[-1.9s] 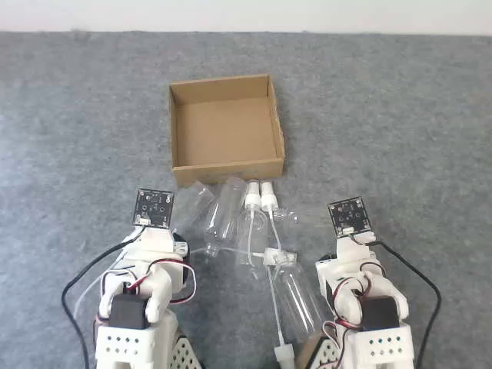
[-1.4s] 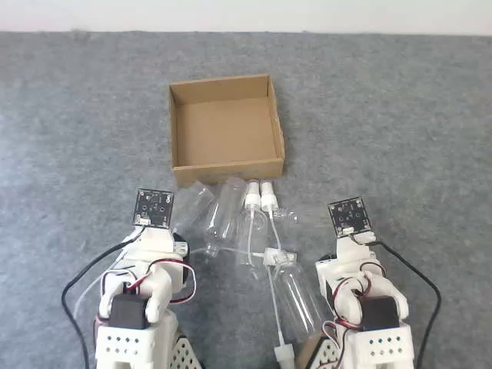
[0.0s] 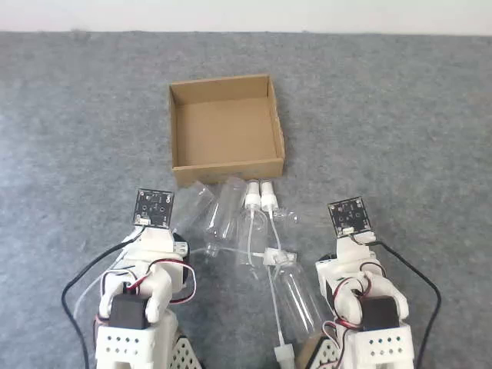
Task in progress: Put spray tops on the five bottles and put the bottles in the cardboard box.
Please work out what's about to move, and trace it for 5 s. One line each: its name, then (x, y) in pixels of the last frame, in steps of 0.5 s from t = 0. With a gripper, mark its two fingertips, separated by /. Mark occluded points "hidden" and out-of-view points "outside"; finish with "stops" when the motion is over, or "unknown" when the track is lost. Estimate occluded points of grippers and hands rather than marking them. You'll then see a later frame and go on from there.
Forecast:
right gripper: (334, 256)/(341, 254) (334, 256)/(341, 254) (334, 256)/(341, 254) (334, 252)/(342, 250) (338, 231)/(345, 229) (341, 210)/(348, 208) (339, 201)/(346, 198) (322, 208)/(332, 199) (301, 218)/(315, 203) (296, 225)/(311, 204) (294, 226)/(310, 204)

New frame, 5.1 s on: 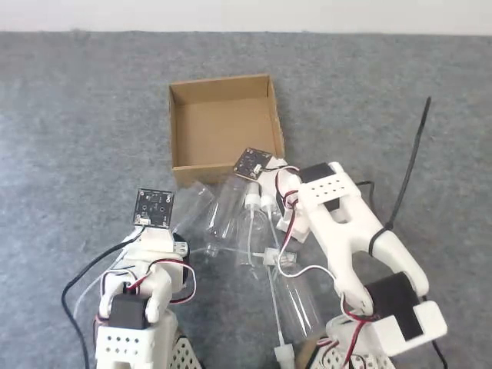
clear plastic bottle: (317, 218) (332, 218) (337, 217) hidden hidden hidden hidden hidden hidden hidden hidden
right gripper: (294, 226)/(310, 204) (316, 227)/(334, 204) (325, 225)/(347, 206) (321, 219)/(354, 211) (321, 227)/(357, 220) (325, 232)/(357, 220) (317, 238)/(347, 221) (310, 245)/(339, 226) (311, 246)/(341, 228) (314, 242)/(346, 226) (312, 231)/(345, 217)

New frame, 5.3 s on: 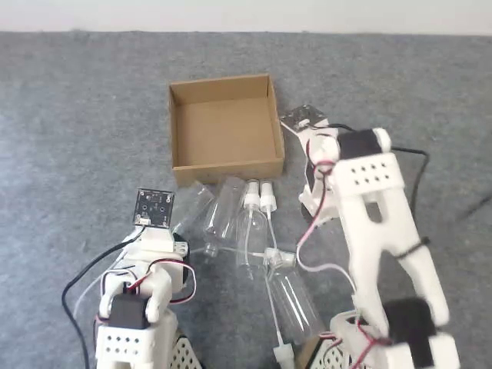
clear plastic bottle: (329, 224) (334, 224) (336, 222) (334, 215) (335, 208) (342, 201) (352, 197) stops
left gripper: (160, 243)/(168, 244) (160, 243)/(168, 244) (160, 243)/(168, 244) (160, 243)/(168, 244) (160, 243)/(168, 244) (159, 232)/(167, 233) (142, 209)/(149, 210) (103, 203)/(109, 205) (85, 225)/(91, 228) (93, 246)/(106, 255) (95, 239)/(112, 254)
right gripper: (311, 224)/(345, 212) (312, 219)/(351, 209) (312, 210)/(354, 202) (309, 194)/(351, 188) (312, 186)/(355, 182) (321, 178)/(362, 176) (332, 172)/(371, 173) stops

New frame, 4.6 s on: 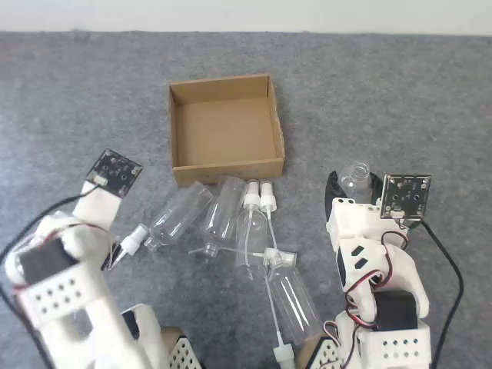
clear plastic bottle: (354, 196) (354, 196) (353, 196) (352, 197) (350, 198) (350, 198) (350, 199) (350, 199) (344, 200) stops
white spray top with tube: (121, 254) (121, 254) (121, 254) (118, 254) (115, 252) hidden hidden hidden hidden (103, 164) (134, 147)
left gripper: (95, 250)/(110, 260) (95, 237)/(113, 252) (103, 234)/(123, 248) (111, 234)/(130, 247) (112, 232)/(129, 243) (103, 219)/(118, 230) (93, 207)/(107, 216) (87, 198)/(103, 202) (91, 179)/(109, 181) (93, 160)/(113, 160) (122, 139)/(146, 139)
right gripper: (334, 171)/(372, 172) (334, 171)/(372, 172) (334, 172)/(372, 173) (332, 173)/(370, 174) (330, 173)/(368, 175) (330, 175)/(367, 176) (330, 176)/(367, 177) (330, 176)/(367, 177) (324, 177)/(361, 177) stops

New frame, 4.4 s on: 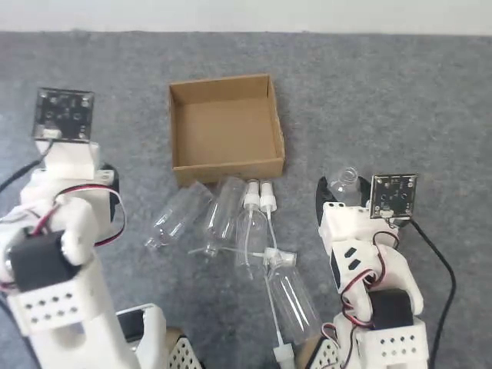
clear plastic bottle: (344, 200) (344, 200) (344, 200) (344, 200) (324, 202) (305, 205) (298, 207) (295, 209) stops
white spray top with tube: (97, 168) (128, 151) (158, 134) (189, 117) (208, 110) (227, 103) (241, 107) (253, 114) (265, 122) (270, 130) (258, 135)
left gripper: (88, 164)/(107, 165) (117, 143)/(139, 143) (146, 123)/(172, 122) (175, 103)/(204, 101) (193, 96)/(224, 94) (211, 88)/(243, 88) (225, 93)/(257, 94) (237, 101)/(269, 103) (250, 109)/(282, 112) (257, 116)/(288, 120) (242, 123)/(277, 125)
right gripper: (324, 177)/(361, 177) (324, 177)/(361, 177) (324, 177)/(361, 177) (324, 177)/(361, 177) (303, 183)/(338, 176) (282, 189)/(315, 175) (275, 192)/(307, 176) (271, 195)/(302, 178) (268, 198)/(298, 180) stops

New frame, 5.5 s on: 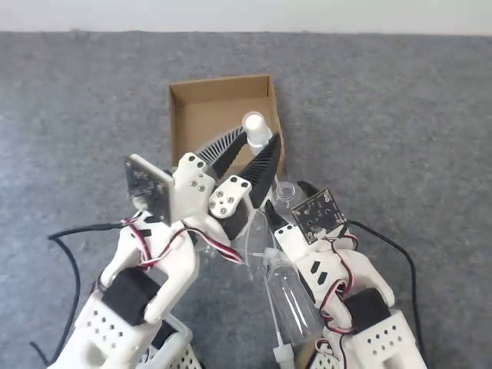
clear plastic bottle: (293, 211) (295, 211) (297, 210) stops
white spray top with tube: (262, 143) (274, 156) (282, 167) (284, 171) (287, 175) (290, 180) (292, 186) (292, 194) stops
left gripper: (247, 130)/(278, 133) (260, 144)/(289, 150) (270, 154)/(297, 161) (273, 158)/(300, 164) (276, 162)/(302, 169) (279, 166)/(305, 175) (281, 173)/(309, 184) (280, 182)/(315, 200) (281, 177)/(313, 197) (281, 176)/(303, 187) (282, 176)/(301, 185)
right gripper: (268, 200)/(298, 182) (271, 199)/(301, 181) (274, 198)/(304, 180) (274, 198)/(305, 179) (275, 196)/(306, 177) (277, 194)/(306, 175) (278, 192)/(307, 174) (277, 194)/(308, 176) stops

